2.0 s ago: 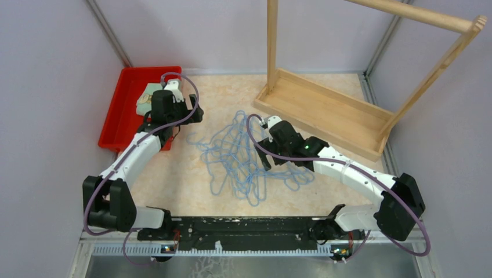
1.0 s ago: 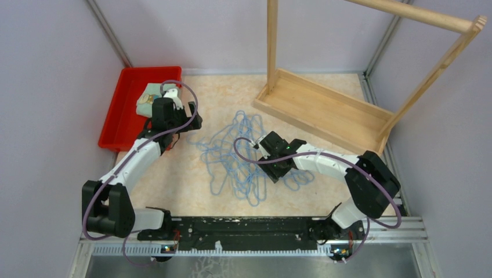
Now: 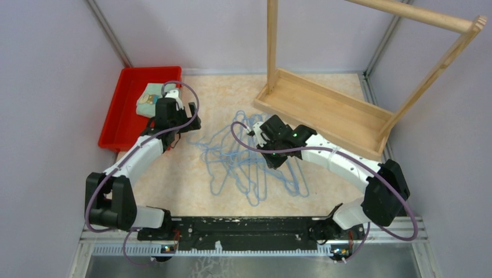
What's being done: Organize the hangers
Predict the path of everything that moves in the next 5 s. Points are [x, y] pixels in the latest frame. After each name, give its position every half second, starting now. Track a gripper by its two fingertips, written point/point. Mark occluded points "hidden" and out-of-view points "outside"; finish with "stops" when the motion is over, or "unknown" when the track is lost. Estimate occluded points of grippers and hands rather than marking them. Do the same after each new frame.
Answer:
blue wire hanger: [267, 151] [264, 132] [270, 98] [297, 63] [292, 46] [291, 51] [305, 43] [322, 35] [301, 40] [305, 28] [302, 26]
robot's left gripper: [179, 124]/[200, 120] [178, 123]/[198, 119] [177, 117]/[198, 113] [177, 115]/[198, 111] [178, 114]/[198, 112] [177, 114]/[198, 111] [178, 114]/[198, 111] [179, 116]/[199, 113] [177, 120]/[198, 117] [173, 119]/[194, 116] [173, 119]/[194, 116]
robot's right gripper: [270, 165]/[270, 165] [261, 140]/[261, 140] [285, 97]/[286, 97] [306, 79]/[306, 79] [300, 55]/[301, 55] [300, 61]/[300, 61] [315, 47]/[315, 47] [327, 38]/[327, 38] [308, 45]/[308, 45] [293, 50]/[294, 50] [273, 54]/[297, 53]

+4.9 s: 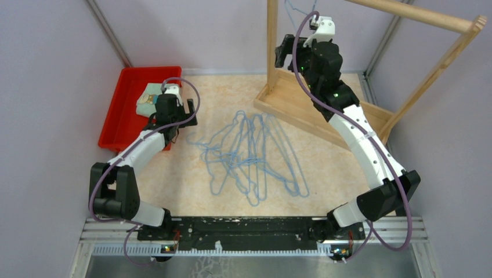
blue wire hanger: [301, 25] [307, 33] stops
blue wire hanger: [282, 158] [282, 158] [282, 158] [282, 158] [283, 157] [286, 155] [286, 155] [286, 155] [286, 154] [282, 146] [293, 132]
blue wire hanger: [277, 157] [277, 157] [277, 157] [277, 157] [278, 157] [283, 156] [284, 156] [284, 156] [287, 155] stops
robot's left gripper: [172, 119]/[193, 116] [176, 119]/[196, 116] [177, 123]/[197, 120] [176, 129]/[197, 126] [175, 129]/[195, 126] [175, 132]/[195, 129] [175, 133]/[195, 130] [175, 133]/[195, 130] [174, 133]/[194, 130] [174, 134]/[194, 130] [175, 130]/[195, 126]
robot's right gripper: [278, 48]/[302, 49] [252, 96]/[272, 85] [263, 162]/[275, 154] [265, 164]/[274, 159] [266, 165]/[271, 162] [271, 161]/[277, 157] [268, 164]/[276, 158] [266, 167]/[273, 162] [267, 166]/[271, 163] [263, 152]/[264, 152] [266, 135]/[266, 134]

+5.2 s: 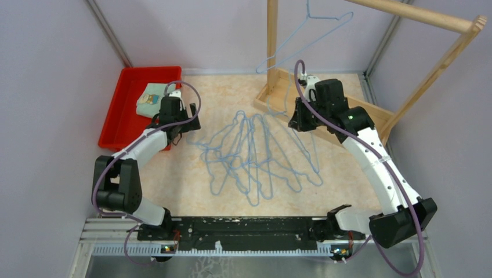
blue wire hanger: [306, 37] [305, 35] [305, 36] [306, 35] [307, 30] [307, 26] [306, 30] [305, 35] stops
blue wire hanger: [297, 127] [317, 91] [324, 41] [325, 33] [320, 27] [316, 26] [314, 34] [312, 42] [326, 36] [321, 42] [328, 43]
robot's left gripper: [178, 126]/[198, 122] [182, 117]/[202, 114] [182, 115]/[201, 112] [179, 119]/[199, 117] [174, 120]/[194, 117] [173, 122]/[193, 119] [173, 122]/[194, 119] [174, 122]/[194, 119] [175, 122]/[195, 119] [177, 123]/[196, 119] [178, 131]/[197, 126]
robot's right gripper: [290, 124]/[290, 124] [318, 73]/[318, 73] [322, 30]/[322, 30] [331, 19]/[331, 19] [321, 12]/[322, 12] [315, 18]/[315, 18] [313, 38]/[318, 43] [310, 39]/[322, 48] [305, 80]/[321, 85] [281, 137]/[292, 135] [269, 162]/[275, 159]

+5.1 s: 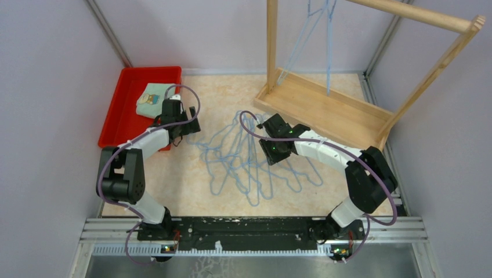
blue wire hanger: [288, 155] [288, 155] [287, 155] [280, 150] [270, 116] [272, 72] [278, 63] [284, 63] [291, 59] [294, 48] [295, 33]
robot's right gripper: [269, 163]/[275, 160] [277, 169]/[283, 165] [278, 168]/[280, 167] [267, 149]/[267, 149] [263, 111]/[264, 110] [269, 69]/[269, 69] [281, 69]/[281, 69] [287, 60]/[287, 60] [298, 63]/[299, 63] [295, 40]/[295, 40] [296, 22]/[296, 22]

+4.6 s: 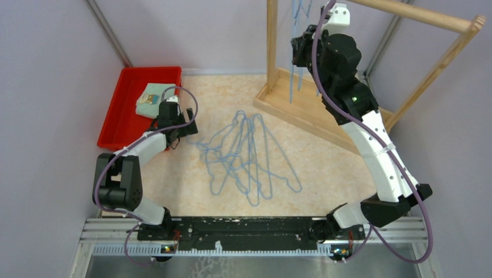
blue wire hanger: [304, 41] [306, 40] [312, 39] [329, 44] [352, 53] [376, 63] [394, 71] [403, 74] [406, 74] [408, 74] [407, 64]
blue wire hanger: [324, 45] [326, 45] [328, 45] [342, 49] [362, 57] [383, 66] [402, 73] [411, 76] [417, 78] [417, 78] [412, 67]
blue wire hanger: [294, 43] [296, 29] [301, 24] [321, 33] [349, 49] [376, 65] [396, 72] [406, 75] [411, 76] [412, 75] [409, 67]
robot's right gripper: [294, 39]/[295, 39] [296, 22]/[296, 22] [304, 19]/[304, 19] [309, 24]/[309, 25] [349, 36]/[349, 36] [370, 50]/[371, 50] [394, 60]/[395, 60] [406, 66]/[407, 67] [389, 72]/[408, 86] [380, 63]/[406, 80] [315, 55]/[342, 59]

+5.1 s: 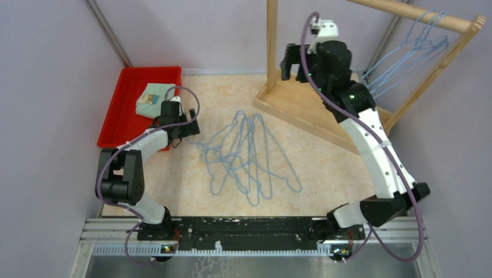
blue wire hanger: [407, 61] [400, 69] stops
blue wire hanger: [411, 64] [408, 72] [405, 73] [404, 72] [406, 74] [405, 76] [410, 77] stops
blue wire hanger: [408, 65] [403, 71] [401, 72] [402, 71] [403, 73] [401, 75] [405, 75] stops
blue wire hanger: [272, 157] [272, 157] [272, 157] [272, 157] [273, 157] [277, 155] [285, 126] [310, 77] [320, 43] [322, 28] [332, 23]
robot's right gripper: [283, 63]/[311, 62] [247, 97]/[265, 89] [258, 157]/[269, 148] [253, 168]/[262, 160] [258, 163]/[260, 161] [260, 165]/[260, 165] [270, 126]/[271, 126] [296, 91]/[296, 91] [311, 38]/[312, 39] [326, 14]/[326, 15] [337, 11]/[338, 12]

